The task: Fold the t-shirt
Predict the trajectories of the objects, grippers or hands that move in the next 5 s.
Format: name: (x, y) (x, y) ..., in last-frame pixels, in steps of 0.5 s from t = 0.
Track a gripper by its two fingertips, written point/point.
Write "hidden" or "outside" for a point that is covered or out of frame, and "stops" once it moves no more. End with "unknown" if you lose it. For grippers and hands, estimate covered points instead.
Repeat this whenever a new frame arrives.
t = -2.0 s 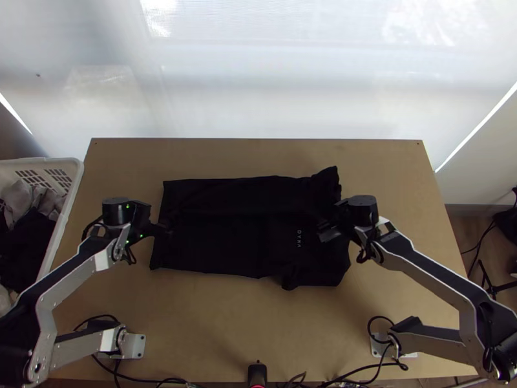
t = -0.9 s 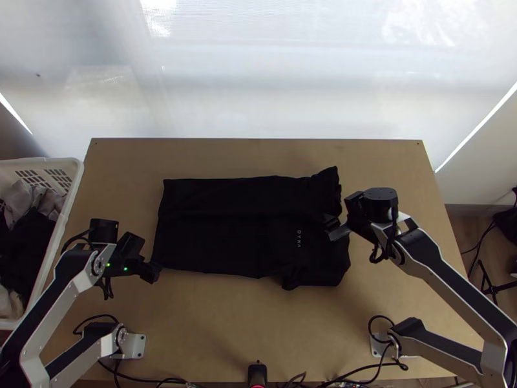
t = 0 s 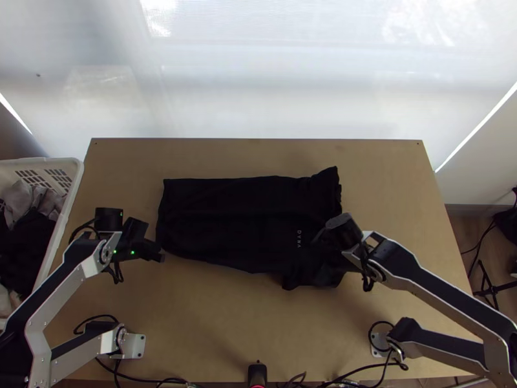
black t-shirt: (257, 226) (262, 223) (263, 222) (263, 220) (260, 214) (257, 209) (255, 203) (254, 199) (255, 197) stops
robot's left gripper: (160, 248)/(160, 248) (155, 221)/(155, 221) (154, 218)/(154, 218) (154, 219)/(154, 219) (150, 219)/(150, 219) (146, 220)/(146, 221) (150, 217)/(150, 217) (150, 197)/(151, 198) (155, 190)/(155, 190) (159, 185)/(159, 186) (163, 180)/(163, 180)
robot's right gripper: (302, 271)/(320, 246) (309, 292)/(322, 266) (315, 296)/(326, 273) (316, 279)/(319, 273) (320, 250)/(320, 249) (323, 223)/(324, 223) (321, 202)/(321, 202) (319, 185)/(319, 185) (317, 177)/(317, 177) stops

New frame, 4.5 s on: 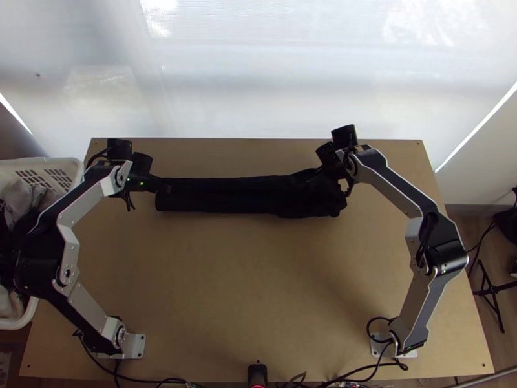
black t-shirt: (255, 195) (256, 193) (256, 192) (256, 191) (256, 191) (256, 191) (256, 191) (256, 191) (256, 191) (256, 188) (255, 184)
robot's left gripper: (159, 186)/(159, 186) (162, 181)/(163, 181) (165, 179)/(165, 179) (164, 177)/(170, 179) (141, 177)/(164, 182) (145, 196)/(168, 196) (152, 189)/(174, 188) (155, 187)/(177, 186) (165, 191)/(182, 190) (177, 185)/(178, 185) (184, 159)/(185, 159)
robot's right gripper: (316, 173)/(317, 173) (316, 173)/(317, 173) (318, 175)/(318, 175) (314, 179)/(325, 172) (314, 155)/(340, 142) (302, 173)/(327, 157) (292, 179)/(315, 164) (288, 195)/(309, 180) (290, 199)/(310, 185) (292, 199)/(312, 185) (293, 202)/(313, 188)

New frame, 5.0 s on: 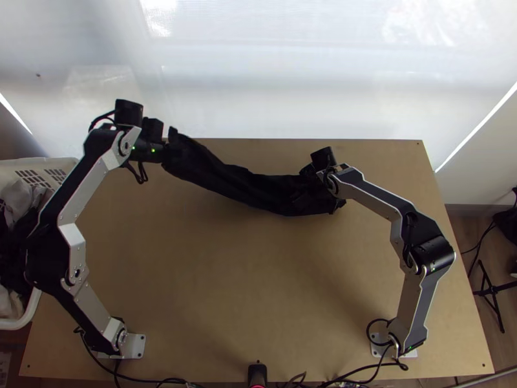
black t-shirt: (255, 184) (265, 185) (274, 185) (284, 186) (293, 188) (298, 189) stops
robot's left gripper: (184, 159)/(185, 159) (205, 156)/(206, 156) (230, 160)/(231, 161) (263, 167)/(264, 167) (295, 175)/(296, 176) (313, 177)/(314, 178) (314, 187)/(315, 188) (287, 149)/(307, 160) (182, 116)/(207, 123) (129, 143)/(156, 147) (124, 145)/(152, 150)
robot's right gripper: (293, 202)/(313, 188) (294, 200)/(314, 186) (298, 185)/(320, 170) (333, 174)/(360, 163) (361, 177)/(391, 169) (374, 184)/(406, 177) (377, 190)/(408, 183) (371, 193)/(401, 186) (316, 179)/(340, 165) (302, 184)/(324, 171) (328, 192)/(352, 181)

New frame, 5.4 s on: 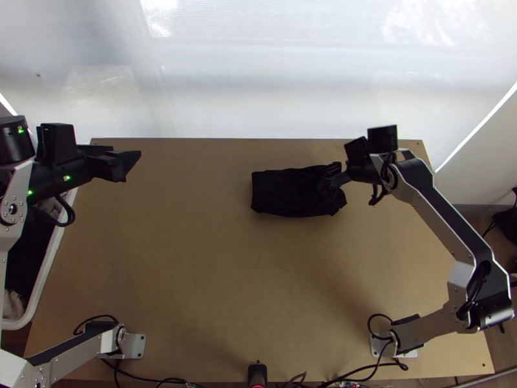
black t-shirt: (299, 192) (299, 192) (299, 192) (299, 192) (301, 191) (312, 188) (328, 185) (361, 181) (395, 177) (414, 174) (413, 174)
robot's left gripper: (116, 150)/(144, 155) (109, 156)/(138, 160) (103, 160)/(133, 164) (95, 165)/(125, 169) (89, 169)/(120, 172) (86, 168)/(117, 172) stops
robot's right gripper: (320, 174)/(346, 162) (316, 190)/(339, 179) (322, 187)/(347, 176) (287, 185)/(309, 170) (280, 201)/(300, 187) (289, 202)/(308, 190) (314, 194)/(335, 185) (356, 183)/(379, 181) (395, 167)/(419, 170) (407, 161)/(432, 166) (396, 148)/(422, 152)

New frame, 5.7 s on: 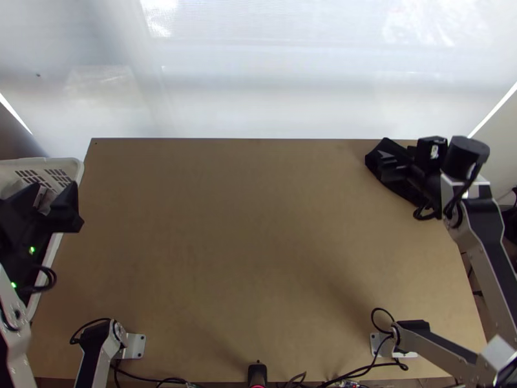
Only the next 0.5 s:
robot's left gripper: (42, 184)/(80, 183) (61, 222)/(97, 219)
robot's right gripper: (374, 151)/(408, 146) (391, 193)/(431, 193)

